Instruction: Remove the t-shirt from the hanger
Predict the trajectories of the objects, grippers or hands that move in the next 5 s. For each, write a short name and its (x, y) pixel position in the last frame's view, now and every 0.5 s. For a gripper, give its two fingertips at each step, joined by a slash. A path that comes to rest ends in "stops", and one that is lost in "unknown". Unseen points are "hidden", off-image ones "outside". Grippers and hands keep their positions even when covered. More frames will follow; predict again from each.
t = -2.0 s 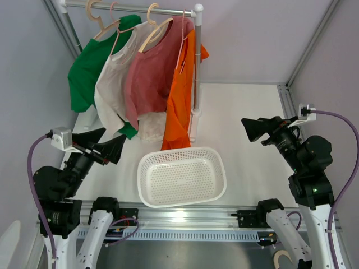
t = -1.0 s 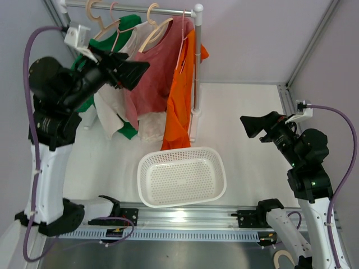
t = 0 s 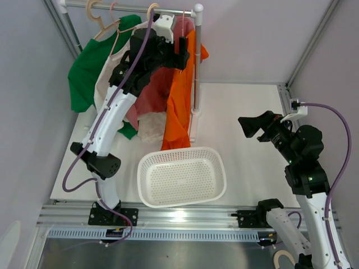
orange t-shirt: (181, 94) (180, 94) (178, 95) (180, 95) (182, 91) (181, 90) (182, 91) (180, 91) (172, 89) (166, 104) (172, 124)
pink wire hanger: (183, 46) (183, 46) (186, 45) (186, 45) (188, 44) (189, 44) (188, 44) (185, 44) (167, 40) (157, 54) (160, 76)
robot's left gripper: (170, 49)/(189, 55) (177, 51)/(185, 53) (180, 48)/(180, 48) (177, 45)/(184, 47) (185, 51)/(187, 52) (183, 49)/(187, 51) (184, 48)/(186, 49) (185, 47)/(185, 47) (169, 32)/(169, 32) (156, 59)/(156, 59) (158, 71)/(158, 71)
robot's right gripper: (240, 117)/(256, 119) (240, 118)/(256, 120) (240, 119)/(256, 121) (239, 120)/(256, 122) (239, 121)/(255, 123) (238, 122)/(254, 124) (238, 122)/(254, 124) (238, 122)/(254, 124) (236, 123)/(252, 125) (204, 139)/(217, 131) (173, 155)/(187, 138)

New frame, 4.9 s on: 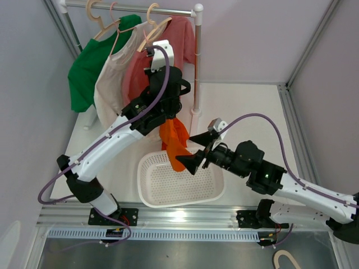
orange t-shirt: (172, 123) (175, 133) (176, 132) (176, 127) (177, 121) (178, 112) (191, 102) (193, 159) (193, 173) (193, 178) (194, 174)
pink wire hanger: (160, 76) (164, 81) (164, 72) (159, 78) (144, 103) (118, 123) (132, 115) (144, 78) (158, 64) (166, 55) (173, 49)
robot's left gripper: (157, 70)/(157, 70) (161, 72)/(161, 72) (157, 61)/(157, 61) (163, 55)/(163, 55) (145, 91)/(145, 91) (108, 111)/(108, 111) (132, 105)/(132, 105) (140, 63)/(140, 63) (156, 49)/(156, 49) (167, 41)/(167, 41) (172, 38)/(172, 38)
robot's right gripper: (176, 155)/(190, 138) (174, 144)/(174, 143) (180, 162)/(180, 162) (175, 170)/(175, 170) (184, 115)/(184, 115) (174, 69)/(174, 69) (194, 40)/(194, 40) (186, 124)/(186, 124) (180, 182)/(180, 182) (169, 173)/(186, 165) (186, 151)/(202, 145)

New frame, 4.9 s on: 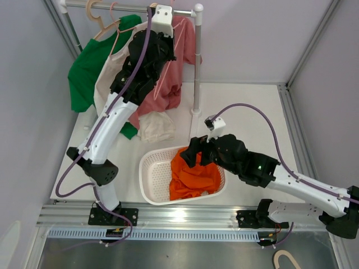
pink wire hanger: (171, 49) (179, 49) (183, 50) (185, 51) stops
dusty red t-shirt: (158, 72) (158, 72) (158, 72) (158, 72) (158, 72) (158, 72) (158, 72) (158, 72) (160, 72) (158, 69) (153, 76)
beige hanger: (156, 31) (156, 31) (156, 31) (156, 31) (156, 31) (156, 31) (156, 31) (156, 31) (158, 31) (150, 29) (141, 35)
robot's left gripper: (171, 38)/(171, 38) (178, 38)/(178, 38) (181, 42)/(184, 43) (170, 41)/(179, 43) (127, 17)/(141, 19) (140, 31)/(155, 36) (145, 33)/(157, 38) (150, 36)/(156, 38) (155, 37)/(156, 37) (152, 32)/(153, 32) (137, 34)/(138, 34)
robot's right gripper: (181, 153)/(197, 147) (197, 146)/(214, 141) (198, 146)/(215, 142) (197, 148)/(215, 144) (195, 151)/(212, 146) (194, 152)/(211, 147) (193, 152)/(210, 146) (193, 152)/(211, 146) (193, 152)/(210, 147) (193, 153)/(210, 148) (191, 153)/(207, 147)

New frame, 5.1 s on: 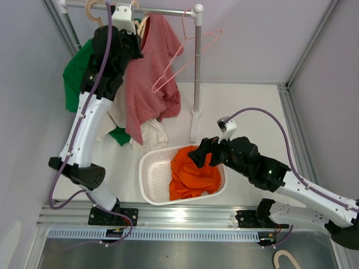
dusty red t-shirt: (151, 78) (156, 101) (159, 109) (161, 122) (165, 124) (165, 118) (159, 112) (161, 125) (159, 122) (189, 108) (195, 148)
beige hanger: (140, 37) (141, 69) hidden hidden (154, 73) (150, 75) (132, 103) (116, 131) (123, 118) (129, 108) (138, 80)
robot's left gripper: (138, 38)/(140, 38) (142, 67)/(143, 67) (139, 78)/(140, 78) (139, 73)/(141, 73) (148, 57)/(149, 57) (146, 56)/(147, 55) (130, 83)/(131, 83) (115, 120)/(116, 120) (117, 105)/(119, 105) (127, 93)/(128, 93) (134, 67)/(135, 67)
robot's right gripper: (189, 153)/(205, 147) (167, 157)/(181, 144) (142, 156)/(151, 145) (145, 160)/(145, 160) (163, 184)/(163, 184) (162, 180)/(162, 180) (158, 127)/(158, 127) (153, 118)/(153, 118) (150, 113)/(150, 113) (181, 41)/(181, 41) (184, 95)/(184, 95)

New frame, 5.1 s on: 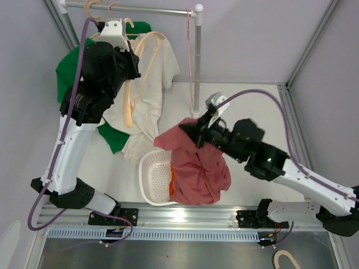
dusty red t-shirt: (195, 164) (192, 172) stops
beige hanger: (140, 70) (146, 64) (146, 51) (153, 42) (159, 42) (166, 44) (172, 47) (168, 49) (167, 49) stops
robot's left gripper: (135, 58)/(137, 58) (144, 52)/(145, 52) (145, 39)/(146, 39) (149, 28)/(150, 28) (156, 29)/(157, 29) (164, 32)/(165, 32) (173, 36)/(179, 38) (154, 42)/(170, 46) (114, 26)/(138, 31) (112, 41)/(132, 45) (113, 40)/(130, 43)
robot's right gripper: (180, 124)/(180, 124) (183, 184)/(183, 184) (180, 186)/(180, 186) (173, 184)/(181, 179) (179, 169)/(190, 161) (184, 169)/(195, 162) (185, 170)/(196, 162) (183, 169)/(193, 162) (183, 172)/(192, 165) stops

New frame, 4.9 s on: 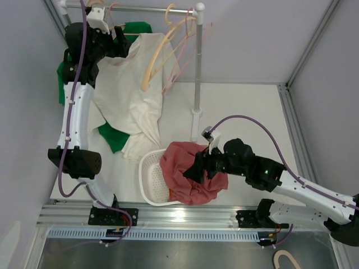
cream t-shirt: (130, 92) (131, 90) (131, 91) (129, 91) (130, 91) (130, 93) (131, 93) (131, 95) (140, 115) (138, 125) (136, 126)
second pink wire hanger: (118, 39) (119, 38) (119, 39) (118, 38) (118, 38) (118, 37) (119, 36) (118, 39) (123, 68) (120, 99) (117, 107)
robot's left gripper: (113, 39)/(130, 42) (109, 40)/(124, 41) (113, 38)/(128, 41) (105, 30)/(122, 33) (107, 36)/(121, 37) (117, 39)/(117, 39) (121, 38)/(121, 38) (114, 29)/(114, 29) (127, 67)/(127, 67) (115, 85)/(115, 85) (111, 94)/(111, 94)
robot's right gripper: (184, 173)/(193, 165) (184, 172)/(194, 164) (183, 173)/(192, 165) (182, 173)/(191, 166) (183, 173)/(192, 166) (183, 173)/(192, 165) (183, 173)/(192, 166) (185, 172)/(194, 164) (167, 171)/(177, 157) (138, 168)/(149, 152) (130, 155)/(131, 153)

